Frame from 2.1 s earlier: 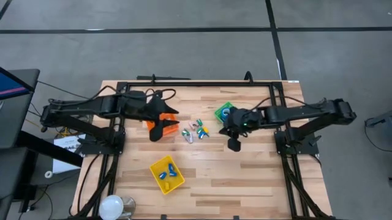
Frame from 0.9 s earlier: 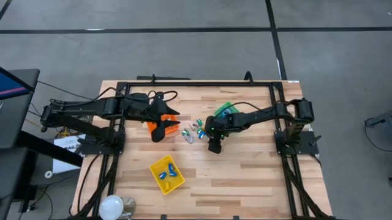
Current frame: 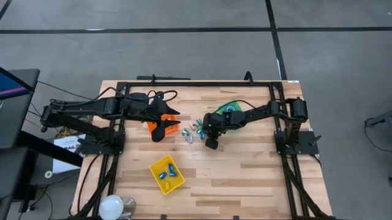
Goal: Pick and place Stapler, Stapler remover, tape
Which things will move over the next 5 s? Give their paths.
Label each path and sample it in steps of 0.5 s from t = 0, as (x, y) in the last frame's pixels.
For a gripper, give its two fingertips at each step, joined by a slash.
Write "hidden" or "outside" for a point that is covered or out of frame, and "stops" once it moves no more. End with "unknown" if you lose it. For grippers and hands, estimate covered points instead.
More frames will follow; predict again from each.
small yellow stapler: hidden hidden hidden (205, 128) (205, 128) (205, 128) (205, 128) hidden hidden hidden (203, 114)
robot's right gripper: (207, 135)/(207, 135) (207, 136)/(207, 136) (205, 133)/(205, 133) (205, 129)/(205, 128) (209, 133)/(209, 125) (207, 132)/(206, 124) (202, 131)/(203, 124) (203, 131)/(204, 125) (204, 129)/(205, 127) (202, 123)/(203, 121) (202, 114)/(202, 112)

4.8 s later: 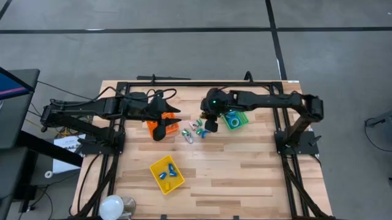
small yellow stapler: (203, 116) (203, 110) (203, 106) (202, 104) (202, 105) (202, 108) (202, 108) (202, 108) (202, 108) (202, 108) (201, 114)
robot's left gripper: (181, 112)/(181, 120) (182, 111)/(182, 118) (185, 104)/(185, 112) (185, 99)/(186, 113) (199, 102)/(200, 116) (204, 101)/(204, 115) (206, 105)/(206, 116) (206, 107)/(206, 114) (206, 108)/(206, 112) stops
robot's right gripper: (201, 117)/(202, 115) (202, 111)/(202, 109) (204, 106)/(204, 103) (205, 103)/(205, 100) (205, 106)/(204, 102) (205, 109)/(204, 105) (205, 109)/(204, 106) (205, 109)/(204, 106) (205, 109)/(204, 106) (205, 109)/(204, 106) (207, 111)/(206, 100)

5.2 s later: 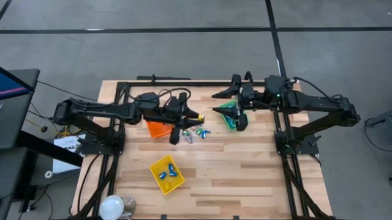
small yellow stapler: (200, 117) (186, 138) (171, 159) (168, 163) (165, 166) (164, 166) hidden hidden (165, 167) stops
robot's left gripper: (204, 118)/(203, 122) (187, 140)/(186, 143) (170, 160)/(169, 162) (162, 165)/(161, 167) (161, 168)/(161, 170) (163, 168)/(163, 171) (170, 166)/(170, 173) (180, 162)/(179, 168) (181, 148)/(179, 155) (173, 127)/(173, 135) (176, 126)/(175, 132)
robot's right gripper: (213, 109)/(212, 97) (214, 112)/(213, 104) (212, 112)/(212, 105) (212, 111)/(212, 105) (211, 112)/(211, 106) (210, 113)/(210, 107) (211, 114)/(210, 108) (212, 118)/(212, 109) (206, 129)/(207, 119) (208, 132)/(209, 123) (208, 133)/(209, 125)

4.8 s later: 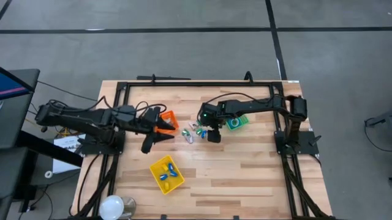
small blue stapler: (205, 133) (205, 133) (205, 133) (205, 133) (205, 134) (203, 132) (200, 122) (198, 115) (198, 113) (198, 116) (197, 119)
robot's left gripper: (175, 130)/(174, 137) (176, 122)/(175, 128) (176, 123)/(175, 128) (176, 123)/(175, 128) (176, 123)/(175, 128) (176, 123)/(175, 128) (176, 122)/(176, 127) (176, 120)/(176, 125) (180, 122)/(181, 127) (188, 120)/(189, 128) (187, 114)/(191, 120)
robot's right gripper: (209, 134)/(209, 126) (208, 133)/(209, 126) (207, 134)/(207, 128) (208, 136)/(208, 133) (208, 134)/(208, 134) (206, 133)/(206, 133) (202, 120)/(202, 120) (204, 108)/(204, 108) (203, 110)/(203, 110) (203, 112)/(203, 112) (201, 118)/(201, 118)

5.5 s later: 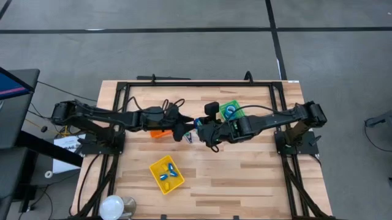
small blue stapler: (197, 123) (196, 122) (196, 122) (196, 121) (196, 120) (195, 120) (193, 123) (190, 125) (189, 126) stops
robot's left gripper: (194, 120)/(197, 126) (195, 122)/(198, 128) (196, 124)/(197, 126) (196, 124)/(197, 126) (196, 124)/(197, 126) (195, 121)/(195, 123) (189, 126)/(189, 128) (189, 128)/(188, 130) stops
robot's right gripper: (200, 119)/(200, 119) (199, 118)/(199, 118) (198, 118)/(198, 118) (199, 118)/(199, 118) (198, 119)/(198, 116) (202, 119)/(203, 110) (210, 117)/(211, 109) (201, 122)/(201, 121) (192, 124)/(192, 124) (192, 127)/(192, 127) (192, 132)/(192, 132)

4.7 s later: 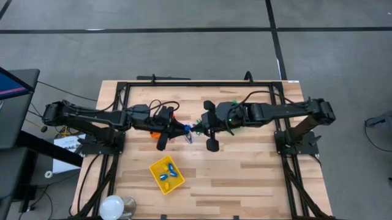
small blue stapler: (187, 128) (188, 128) (180, 147) (172, 166) (167, 169) (168, 168) (168, 172) (168, 175) (169, 176) stops
robot's left gripper: (189, 130)/(188, 132) (189, 129)/(189, 132) (184, 146)/(182, 149) (173, 167)/(171, 169) (166, 171)/(165, 173) (168, 170)/(166, 172) (169, 174)/(167, 176) (168, 173)/(167, 176) (169, 172)/(166, 177) (170, 168)/(167, 175) (173, 138)/(173, 145)
robot's right gripper: (191, 130)/(191, 130) (193, 132)/(193, 132) (202, 126)/(202, 126) (205, 124)/(205, 124) (203, 127)/(203, 127) (203, 127)/(203, 127) (203, 127)/(203, 127) (203, 127)/(203, 127) (203, 127)/(203, 127) (203, 127)/(203, 127) (203, 121)/(203, 121)

